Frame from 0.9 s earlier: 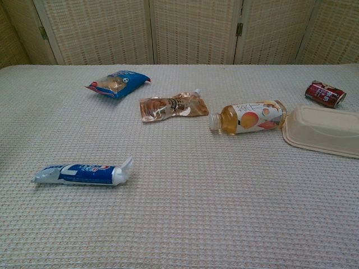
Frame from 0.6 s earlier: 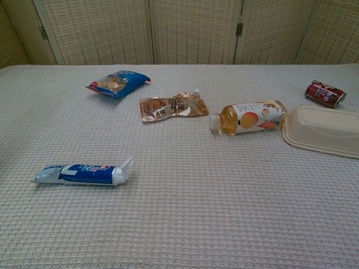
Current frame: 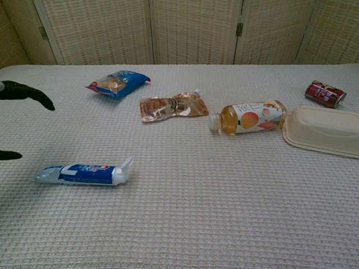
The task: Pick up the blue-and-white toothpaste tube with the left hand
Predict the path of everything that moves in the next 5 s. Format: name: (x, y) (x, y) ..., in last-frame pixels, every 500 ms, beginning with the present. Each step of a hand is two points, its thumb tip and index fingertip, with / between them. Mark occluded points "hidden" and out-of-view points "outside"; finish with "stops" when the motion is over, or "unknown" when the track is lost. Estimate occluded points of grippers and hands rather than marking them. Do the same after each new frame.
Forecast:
blue-and-white toothpaste tube: (84, 174) (84, 174) (84, 174) (85, 170) (89, 151) (101, 131) (125, 120) (142, 115) (140, 115) (134, 107) (135, 96)
left robot hand: (21, 156)/(54, 109) (62, 179)/(88, 150) (77, 184)/(95, 163) (82, 179)/(92, 162) (87, 160)/(95, 143) (101, 140)/(106, 121) (124, 131)/(129, 109) (140, 126)/(144, 103) (138, 126)/(142, 103) (132, 117)/(134, 94) (134, 106)/(135, 82)
right robot hand: outside outside outside outside outside outside outside (241, 113)/(196, 53) (235, 132)/(191, 72) (235, 131)/(194, 70) (220, 74)/(188, 19)

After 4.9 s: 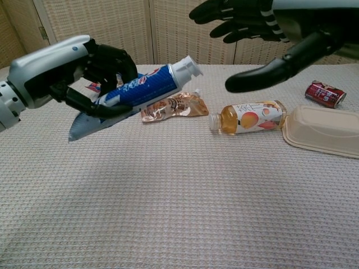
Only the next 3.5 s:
blue-and-white toothpaste tube: (133, 99) (142, 87) (149, 80) (148, 80) (141, 79) (134, 86) (118, 115) (100, 142)
left robot hand: (132, 108)/(133, 85) (141, 99)/(141, 73) (148, 93)/(147, 66) (149, 91)/(146, 64) (148, 89)/(142, 61) (143, 92)/(137, 67) (127, 120)/(125, 100) (114, 147)/(116, 131)
right robot hand: (227, 85)/(195, 21) (194, 32)/(162, 8) (172, 0)/(138, 0) (167, 0)/(134, 0) (164, 0)/(132, 0) (177, 0)/(144, 0) (199, 0)/(163, 0) outside

